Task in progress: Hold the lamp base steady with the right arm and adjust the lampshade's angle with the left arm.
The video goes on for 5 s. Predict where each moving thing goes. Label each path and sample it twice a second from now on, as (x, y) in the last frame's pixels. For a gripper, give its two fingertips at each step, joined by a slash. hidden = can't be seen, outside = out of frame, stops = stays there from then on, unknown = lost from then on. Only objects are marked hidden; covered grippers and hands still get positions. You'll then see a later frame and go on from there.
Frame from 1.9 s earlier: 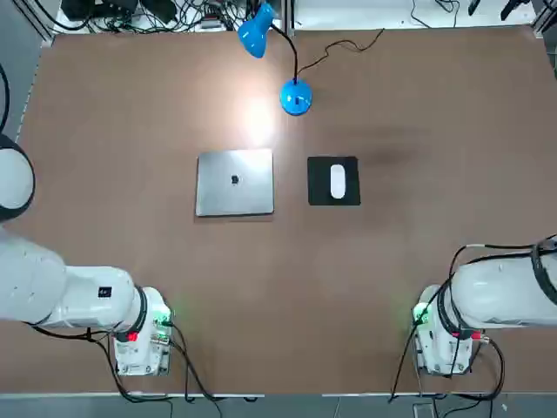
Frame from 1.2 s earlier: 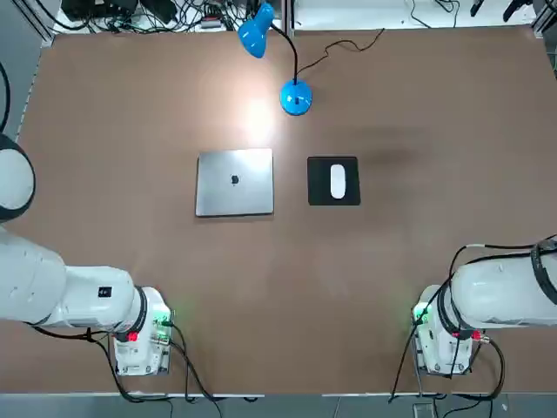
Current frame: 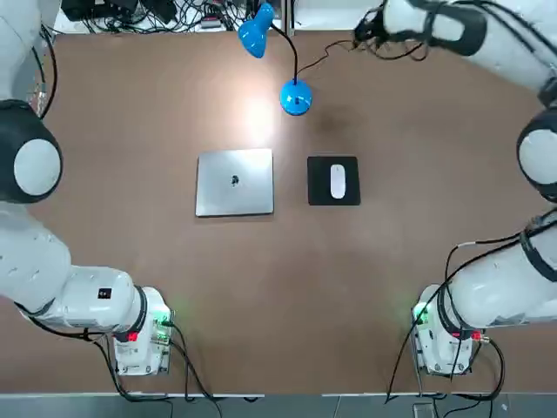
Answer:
left gripper: outside outside outside (241, 25)/(252, 12) (247, 23)/(257, 10) (252, 22)/(261, 9) (258, 23)/(264, 10) (263, 25)/(266, 11) (267, 27)/(267, 13) (270, 30)/(268, 15) (273, 34)/(269, 17)
right gripper: (353, 45)/(366, 47) (313, 68)/(326, 63) (296, 73)/(308, 68) (292, 79)/(305, 73) (290, 83)/(303, 77) stops

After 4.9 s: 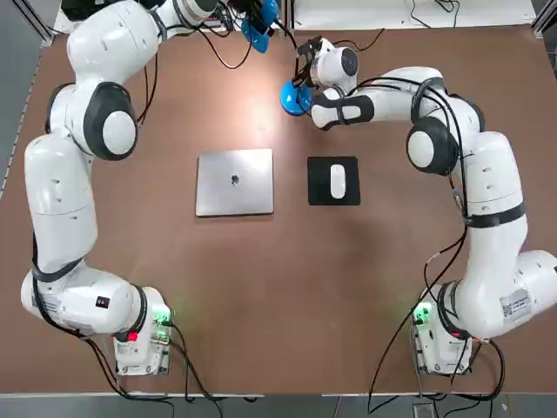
left gripper: (272, 34)/(269, 17) (276, 35)/(270, 18) (277, 33)/(268, 17) (276, 30)/(266, 16) (275, 28)/(264, 15) (274, 28)/(263, 15) (273, 29)/(263, 15) (275, 26)/(263, 14) (277, 24)/(264, 14) stops

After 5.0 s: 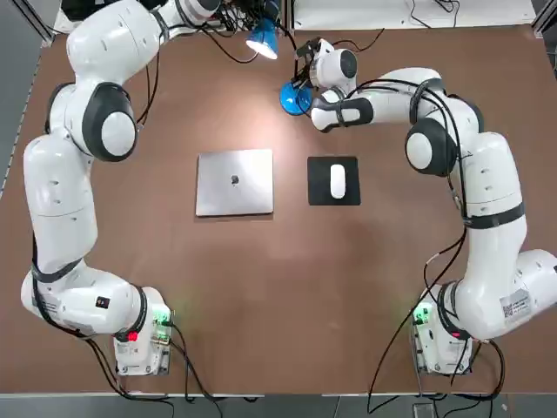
right gripper: (292, 85)/(301, 81) (292, 85)/(301, 81) (292, 85)/(301, 81) (292, 85)/(301, 81) (292, 85)/(301, 81) (292, 85)/(301, 81) (292, 85)/(302, 81) (290, 85)/(304, 80) (287, 82)/(304, 76) (293, 79)/(309, 73) (326, 80)/(341, 74)

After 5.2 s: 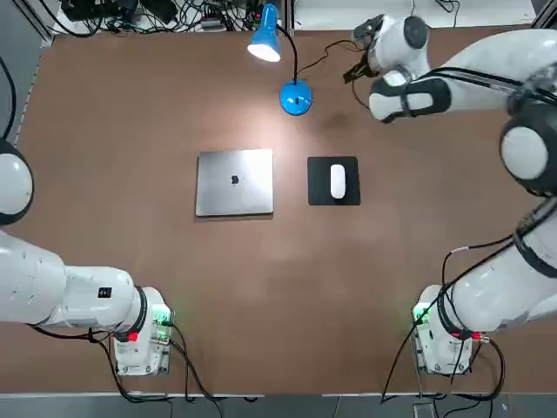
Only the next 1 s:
right gripper: (345, 81)/(360, 75) (375, 64)/(392, 57) (436, 40)/(466, 44)

